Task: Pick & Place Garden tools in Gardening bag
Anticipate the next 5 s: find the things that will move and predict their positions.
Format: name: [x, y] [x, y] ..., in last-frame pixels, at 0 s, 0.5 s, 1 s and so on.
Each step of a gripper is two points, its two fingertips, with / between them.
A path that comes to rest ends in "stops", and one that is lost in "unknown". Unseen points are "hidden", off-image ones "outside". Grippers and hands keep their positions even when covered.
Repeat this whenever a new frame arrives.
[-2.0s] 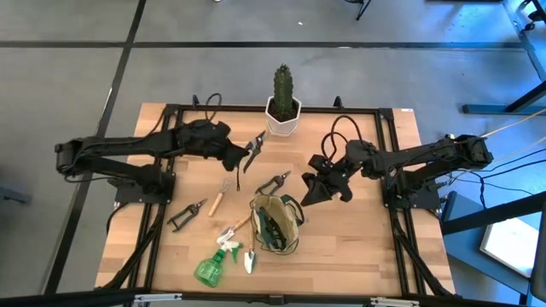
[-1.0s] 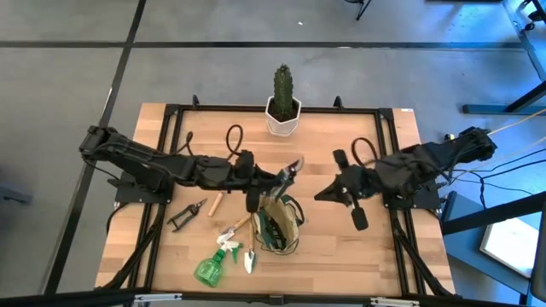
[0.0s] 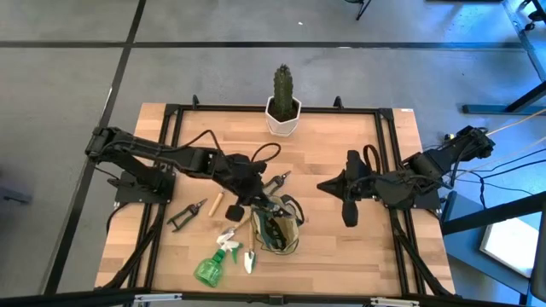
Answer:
pruning shears with broad silver blades: [274, 209] [271, 212] [269, 219] [270, 224] [270, 229] [268, 229] [265, 229] stops
khaki and green gardening bag: [276, 223] [276, 223] [276, 223] [276, 223] [274, 224] [271, 223] [264, 222] [263, 220] [261, 217] stops
robot's left gripper: [269, 201]/[268, 204] [272, 207]/[270, 209] [278, 209]/[276, 211] [272, 211]/[270, 213] [271, 220]/[269, 221] [268, 220]/[266, 221] [264, 221]/[262, 223] [264, 217]/[261, 219] [266, 212]/[260, 218] [272, 203]/[262, 216] [268, 202]/[258, 215]
robot's right gripper: [318, 186]/[318, 186] [307, 190]/[307, 190] [299, 194]/[299, 194] [301, 192]/[301, 192] [303, 193]/[303, 193] [304, 196]/[304, 196] [304, 195]/[304, 195] [304, 194]/[304, 194] stops

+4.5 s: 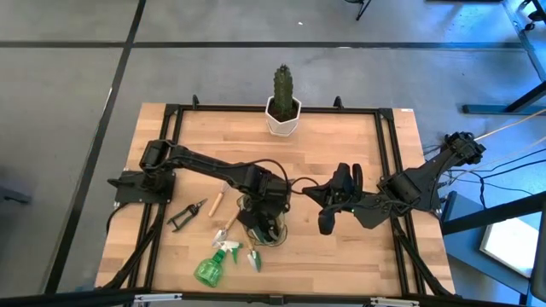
robot's left gripper: [272, 203]/[262, 216] [268, 202]/[258, 215] [266, 204]/[256, 218] [267, 202]/[254, 220] [261, 206]/[247, 226] [264, 204]/[252, 224] [276, 196]/[268, 218] [297, 165]/[297, 192] [308, 153]/[316, 169] [300, 163]/[312, 173] [293, 223]/[294, 232]
robot's right gripper: [303, 190]/[303, 190] [304, 190]/[304, 190] [304, 190]/[304, 190] [304, 190]/[304, 190] [304, 190]/[304, 190] [304, 190]/[304, 190] [304, 195]/[304, 195] [301, 219]/[301, 219] [323, 209]/[323, 209] [344, 191]/[344, 191] [339, 193]/[339, 193]

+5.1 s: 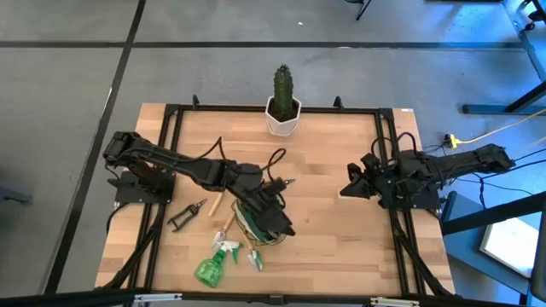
robot's left gripper: [291, 225]/[295, 234] [240, 243]/[254, 258] [227, 243]/[244, 257] [212, 238]/[232, 251] [213, 247]/[229, 261] [217, 250]/[232, 263] [215, 251]/[230, 265] [215, 252]/[230, 264] [215, 251]/[231, 264] [213, 242]/[229, 255] [197, 224]/[215, 233]
robot's right gripper: [340, 194]/[340, 194] [338, 187]/[338, 187] [339, 189]/[339, 189] [340, 190]/[338, 189] [341, 191]/[334, 183] stops

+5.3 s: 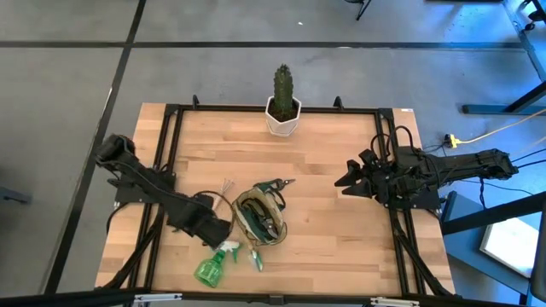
robot's left gripper: [194, 226]/[213, 231] [179, 209]/[195, 217] [198, 197]/[210, 203] [206, 197]/[214, 200] [197, 200]/[207, 207] [205, 197]/[215, 204] [217, 192]/[225, 200] [215, 193]/[223, 201] [216, 194]/[223, 201] [220, 197]/[221, 198] [221, 198]/[221, 198]
robot's right gripper: [342, 193]/[335, 185] [340, 192]/[334, 185] [335, 179]/[332, 173] stops

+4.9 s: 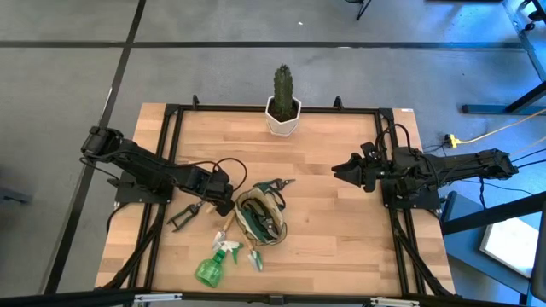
mini rake with wooden handle: [218, 196] [218, 196] [218, 196] [218, 196] [218, 191] [217, 185] [230, 173] [238, 188] [246, 198] stops
robot's left gripper: [221, 198]/[221, 198] [221, 197]/[221, 198] [221, 196]/[224, 200] [220, 196]/[224, 201] [221, 200]/[223, 203] [222, 186]/[224, 187] [236, 175]/[238, 177] [243, 197]/[244, 199] [250, 203]/[252, 205] [246, 207]/[248, 209] [245, 205]/[247, 208]
robot's right gripper: [334, 175]/[331, 170] [334, 175]/[331, 170] [334, 175]/[331, 170] [334, 175]/[331, 170] [333, 175]/[331, 170] [333, 176]/[331, 170] [334, 180]/[331, 176] [330, 181]/[326, 177] [321, 194]/[318, 187] [309, 202]/[310, 195] [284, 208]/[288, 199]

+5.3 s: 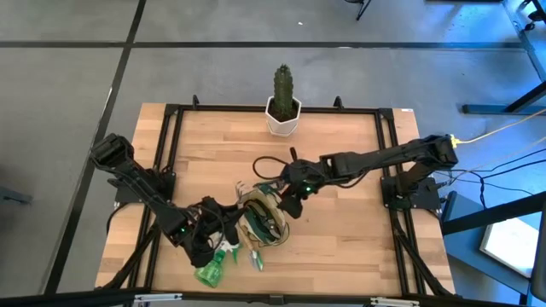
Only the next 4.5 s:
pruning shears with broad silver blades: [266, 221] [266, 221] [266, 221] [266, 221] [268, 218] [272, 213] [277, 207] stops
khaki and green gardening bag: [263, 217] [263, 217] [263, 217] [263, 216] [264, 214] [268, 207] [272, 201] stops
mini rake with wooden handle: [243, 201] [241, 199] [242, 197] [242, 198] [243, 197] [247, 194] [247, 193] [247, 191] [246, 190] [253, 190]
robot's left gripper: [244, 206]/[246, 208] [243, 204]/[245, 207] [245, 200]/[248, 202] [245, 202]/[247, 204] [243, 200]/[245, 202] [250, 197]/[252, 200] [250, 196]/[252, 198] [249, 193]/[251, 195] [247, 189]/[250, 191] [263, 200]/[265, 202]
robot's right gripper: [277, 208]/[282, 198] [273, 206]/[278, 195] [274, 204]/[278, 196] [274, 204]/[277, 199] [280, 199]/[280, 199] [278, 188]/[278, 188] [282, 185]/[282, 185] [278, 187]/[283, 178] [280, 180]/[285, 167] [291, 185]/[295, 172]

